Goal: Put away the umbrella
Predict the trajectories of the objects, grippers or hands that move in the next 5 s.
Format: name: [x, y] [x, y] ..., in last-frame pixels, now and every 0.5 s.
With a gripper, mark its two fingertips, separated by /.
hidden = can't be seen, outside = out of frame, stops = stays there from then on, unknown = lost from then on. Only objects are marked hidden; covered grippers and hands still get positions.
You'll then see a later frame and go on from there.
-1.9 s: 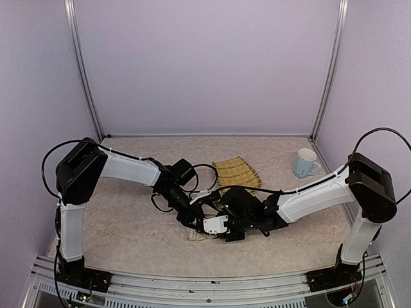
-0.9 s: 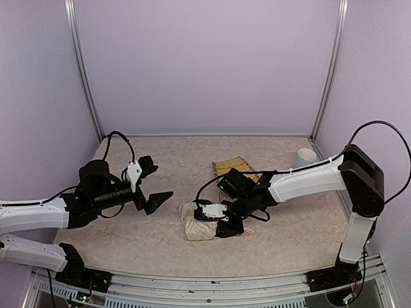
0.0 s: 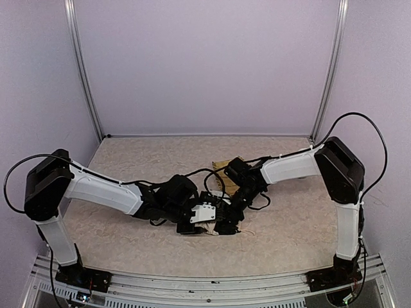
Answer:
beige and black folding umbrella: [213, 220] [217, 219] [220, 220] [218, 220] [215, 219] [214, 205] [219, 168] [219, 167] [219, 158] stops
robot's left gripper: [206, 215]/[205, 231] [212, 217]/[212, 228] [212, 217]/[213, 224] [210, 221]/[211, 227] [205, 213]/[208, 228] [180, 159]/[191, 182] [179, 149]/[186, 171] [197, 183]/[197, 183] [189, 178]/[195, 203] [205, 171]/[210, 199] [214, 203]/[213, 203]
robot's right gripper: [217, 231]/[217, 227] [225, 227]/[227, 216] [230, 227]/[233, 209] [223, 234]/[223, 212] [218, 228]/[218, 219] [223, 216]/[224, 207] [231, 172]/[233, 163] [230, 171]/[231, 161] [229, 155]/[230, 145] [233, 153]/[231, 141] [231, 151]/[230, 139]

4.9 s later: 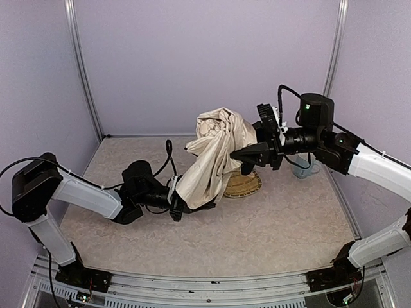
beige and black folding umbrella: [217, 155] [218, 156] [210, 156] [207, 158] [193, 187] [188, 212] [181, 211] [182, 211] [182, 213] [181, 213] [185, 209]
robot's left gripper: [215, 204]/[215, 204] [196, 195]/[196, 195] [189, 207]/[189, 207] [199, 223]/[199, 223] [211, 168]/[211, 168] [209, 146]/[209, 146] [181, 123]/[181, 123] [182, 124]/[182, 124] [175, 129]/[175, 129] [175, 133]/[175, 133] [167, 136]/[167, 136]
robot's right gripper: [232, 152]/[230, 140] [234, 152]/[234, 142] [242, 125]/[242, 124] [236, 130]/[237, 129] [204, 161]/[204, 160] [192, 185]/[193, 172] [211, 169]/[215, 142] [189, 181]/[187, 155] [185, 170]/[184, 153] [182, 185]/[179, 173] [209, 162]/[209, 162]

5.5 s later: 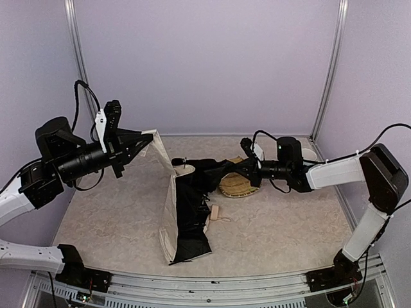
beige and black folding umbrella: [191, 204] [190, 205] [189, 209] [187, 214] [192, 217] [203, 221] [203, 220] [204, 218] [204, 218] [208, 213] [209, 210]
woven bamboo tray: [238, 177] [238, 177] [238, 177] [238, 177] [238, 177] [238, 177] [238, 177] [238, 177] [238, 177] [234, 168] [229, 156]
robot's left gripper: [151, 135]/[151, 135] [148, 141]/[148, 142] [159, 171]/[159, 171] [170, 188]/[170, 189] [163, 194]/[163, 194] [156, 228]/[156, 228] [171, 274]/[175, 286] [158, 206]/[170, 221] [158, 191]/[171, 196] [173, 203]/[185, 210] [180, 190]/[191, 196]
robot's right gripper: [232, 168]/[232, 168] [237, 168]/[237, 168] [239, 197]/[246, 181] [193, 143]/[202, 125] [188, 197]/[188, 197] [209, 221]/[209, 221] [207, 213]/[212, 190] [233, 184]/[240, 169] [234, 214]/[240, 208] [228, 203]/[236, 198] [224, 175]/[231, 172]

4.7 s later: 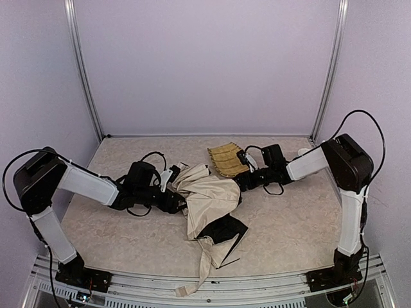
beige and black folding umbrella: [211, 209] [206, 212] [204, 214] [202, 213] [199, 202] [198, 172] [212, 133] [224, 115] [228, 108] [228, 91] [226, 84]
woven bamboo tray: [230, 160] [227, 153] [226, 150] [226, 150] [226, 150] [226, 150] [226, 150] hidden [226, 150] stops
robot's left gripper: [177, 197]/[189, 203] [181, 191]/[191, 197] [181, 192]/[191, 199] [181, 193]/[191, 200] [180, 189]/[190, 196] [159, 155]/[173, 165] [145, 140]/[159, 151] [155, 130]/[166, 150] [198, 153]/[198, 153] [243, 142]/[243, 142] [220, 149]/[226, 181]
robot's right gripper: [229, 184]/[237, 181] [226, 190]/[228, 186] [223, 200]/[222, 195] [220, 210]/[220, 204] [218, 212]/[218, 210] [217, 177]/[218, 172] [235, 129]/[238, 123] [246, 117]/[248, 109] [247, 110]/[250, 103] [243, 95]/[247, 90] [245, 84]/[248, 79]

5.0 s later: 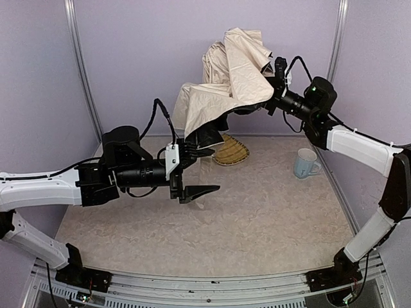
beige and black folding umbrella: [226, 85] [230, 77] [231, 77] [234, 104] [216, 151] [191, 201] [186, 215] [188, 217] [191, 218] [194, 216] [196, 214]
robot's left gripper: [215, 152]/[219, 187] [186, 158]/[191, 184] [213, 166]/[216, 182] [190, 172]/[190, 172] [180, 146]/[180, 147] [185, 142]/[185, 142] [187, 152]/[187, 152] [183, 127]/[190, 137] [152, 113]/[168, 124] [184, 173]/[191, 199] [194, 205]/[195, 219]
robot's right gripper: [247, 84]/[250, 79] [253, 72]/[256, 67] [253, 72]/[255, 68] [253, 83]/[253, 76] [226, 137]/[223, 128] [206, 219]/[204, 213] [208, 238]/[207, 232] [209, 239]/[208, 234] [212, 236]/[210, 231] [214, 230]/[213, 227] [214, 230]/[213, 227]

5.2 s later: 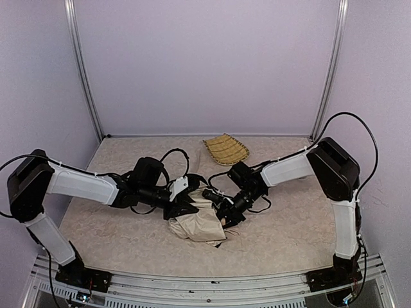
beige and black folding umbrella: [198, 213] [199, 215] [200, 215] [201, 216] [200, 213] [202, 198] [211, 168] [218, 167] [217, 150] [216, 133] [215, 121]
robot's left gripper: [197, 206]/[197, 210] [199, 204]/[199, 204] [200, 210]/[200, 210] [201, 211]/[201, 211] [200, 209]/[201, 213] [180, 168]/[186, 179] [178, 166]/[185, 180] [201, 180]/[202, 181] [207, 161]/[211, 165] [192, 158]/[198, 176] [188, 178]/[190, 199]
robot's right gripper: [214, 230]/[213, 227] [215, 229]/[214, 226] [226, 209]/[230, 201] [210, 232]/[210, 206] [208, 226]/[206, 215] [213, 208]/[213, 205] [223, 168]/[224, 165] [226, 163]/[227, 160] [225, 153]/[226, 151] [232, 129]/[232, 127] [234, 112]/[234, 108]

